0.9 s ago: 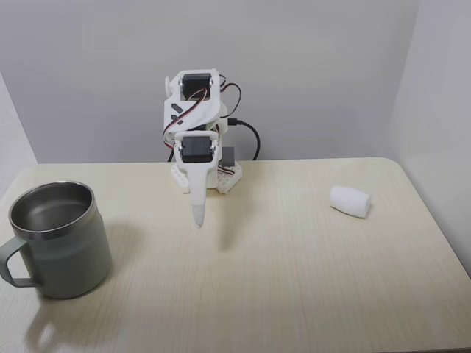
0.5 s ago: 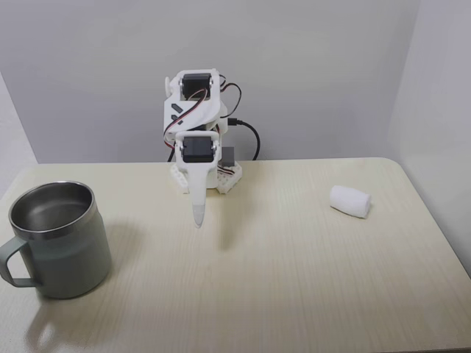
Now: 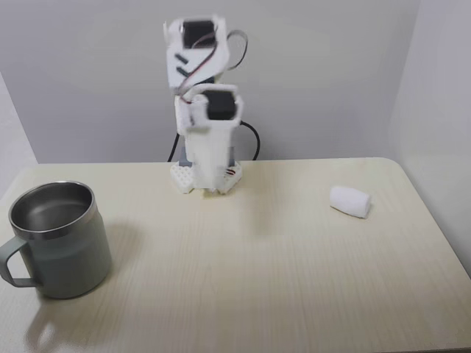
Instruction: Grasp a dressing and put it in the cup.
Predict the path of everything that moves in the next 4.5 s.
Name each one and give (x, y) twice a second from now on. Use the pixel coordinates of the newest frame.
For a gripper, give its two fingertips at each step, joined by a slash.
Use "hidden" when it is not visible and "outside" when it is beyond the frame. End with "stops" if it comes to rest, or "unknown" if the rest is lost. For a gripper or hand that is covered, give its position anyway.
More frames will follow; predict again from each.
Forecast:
white rolled gauze dressing: (350, 201) (350, 201) (350, 201) (350, 201) (340, 206) (275, 183) (172, 142) (75, 120) (46, 165) hidden
white robot gripper: (211, 188)/(215, 191) (296, 175)/(341, 164) (325, 196)/(369, 171) (330, 223)/(359, 189) (333, 220)/(350, 200) (272, 192)/(274, 183) (167, 148)/(154, 149) (69, 122)/(44, 130) (41, 164)/(19, 171) (42, 181)/(10, 189)

